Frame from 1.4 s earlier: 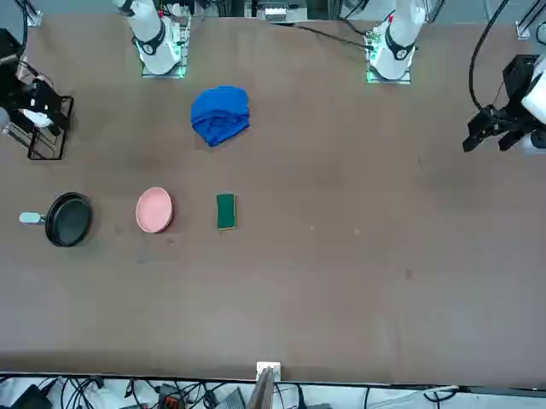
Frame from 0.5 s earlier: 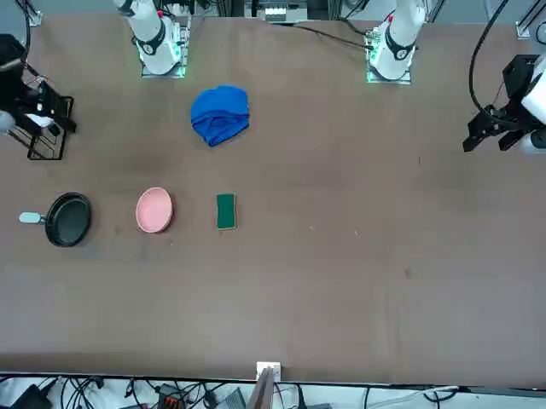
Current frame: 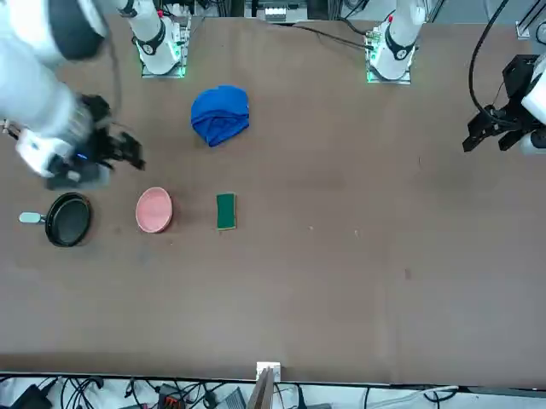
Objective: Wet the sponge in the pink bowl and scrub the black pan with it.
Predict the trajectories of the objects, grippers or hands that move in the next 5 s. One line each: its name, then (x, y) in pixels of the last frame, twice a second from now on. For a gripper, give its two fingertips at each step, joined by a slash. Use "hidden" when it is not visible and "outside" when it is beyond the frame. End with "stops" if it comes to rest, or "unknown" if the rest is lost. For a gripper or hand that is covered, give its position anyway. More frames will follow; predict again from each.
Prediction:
green and yellow sponge: (226, 211) (226, 211) (226, 211) (226, 211) (226, 211) (226, 211) (226, 211) (226, 211) (222, 211) (205, 212) (180, 208)
left gripper: (142, 168)/(111, 170) (178, 183)/(149, 184) (213, 198)/(187, 199) (240, 210)/(216, 210) (241, 210)/(217, 210) (241, 210)/(218, 210) (240, 210)/(218, 210) (238, 210)/(220, 210) (230, 209)/(219, 210) (213, 209)/(202, 210) (188, 205)/(176, 206)

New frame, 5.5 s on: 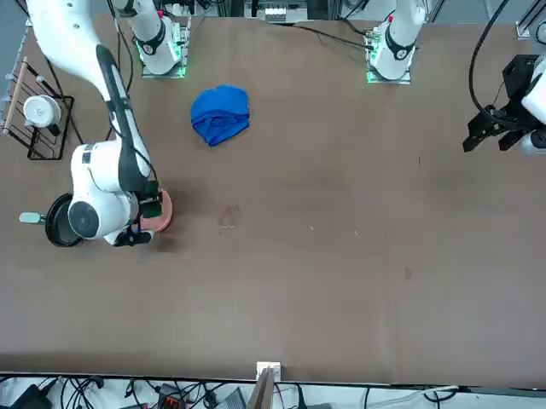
green and yellow sponge: (151, 202) (152, 204) (153, 208) (153, 211) (154, 211) (154, 211) (154, 211) (154, 212) (151, 212) (144, 206) (140, 199)
left gripper: (160, 200)/(148, 202) (160, 203)/(148, 204) (160, 206)/(148, 207) (160, 209)/(149, 210) (160, 210)/(149, 211) (161, 211)/(150, 212) (161, 211)/(150, 212) (161, 211)/(150, 212) (158, 211)/(147, 212) (153, 204)/(141, 206) (150, 198)/(137, 199)

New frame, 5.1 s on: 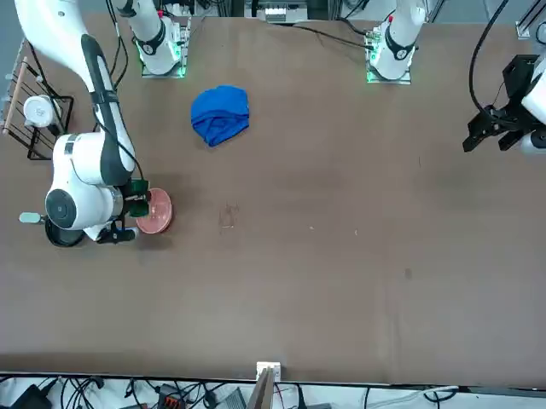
green and yellow sponge: (139, 198) (134, 198) (124, 199) (92, 202) (66, 206) (58, 211) (59, 219) (65, 220) (69, 214) (64, 212) (61, 216)
left gripper: (149, 197)/(136, 198) (144, 197)/(131, 198) (135, 197)/(122, 199) (102, 200)/(90, 202) (75, 202)/(62, 204) (67, 207)/(54, 208) (68, 215)/(55, 216) (73, 216)/(60, 218) (75, 210)/(63, 212) (70, 207)/(58, 210) (68, 211)/(56, 214)

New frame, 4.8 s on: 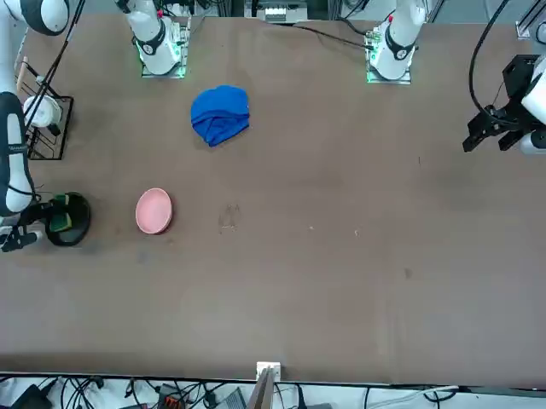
green and yellow sponge: (60, 213) (63, 219) (68, 218) (70, 214) (63, 217) (61, 220) (68, 220) (69, 213) (61, 211) (59, 221) (70, 224)
left gripper: (67, 209)/(55, 211) (70, 214)/(58, 216) (74, 212)/(62, 215) (76, 209)/(64, 212) (70, 212)/(58, 215) (68, 215)/(56, 217) (75, 214)/(63, 217) (75, 207)/(63, 210) (68, 205)/(56, 209) (67, 216)/(55, 218) (78, 221)/(66, 223)

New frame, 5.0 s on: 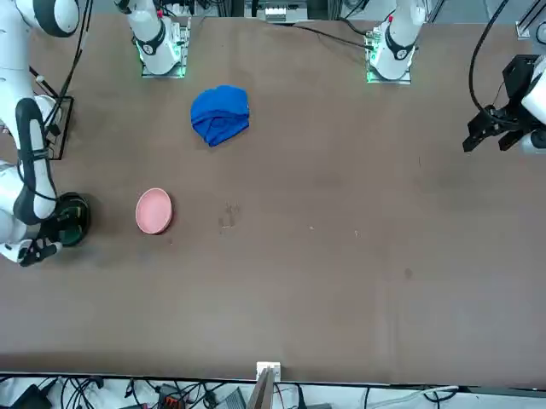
green and yellow sponge: (70, 224) (65, 218) (60, 211) (67, 219) (115, 219) (167, 217) (209, 216) (227, 213) stops
left gripper: (78, 221)/(66, 223) (73, 213)/(61, 216) (67, 206)/(55, 210) (75, 212)/(62, 215) (123, 212)/(110, 216) (176, 212)/(163, 215) (218, 211)/(206, 213) (235, 211)/(223, 212) (238, 210)/(226, 211) (241, 210)/(224, 211) (236, 210)/(210, 211)

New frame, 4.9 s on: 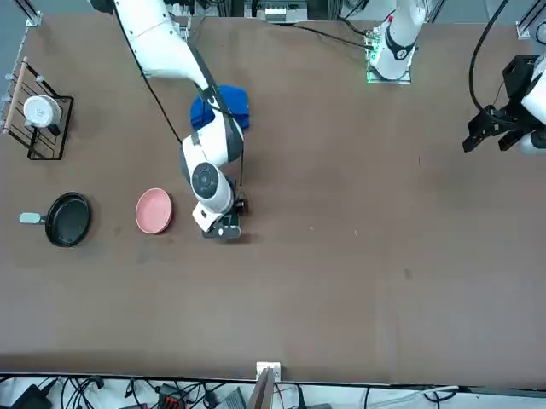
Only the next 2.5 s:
left gripper: (247, 211)/(222, 211) (203, 208)/(176, 209) (160, 204)/(130, 206) (122, 195)/(89, 197) (98, 179)/(63, 181) (86, 164)/(51, 166)

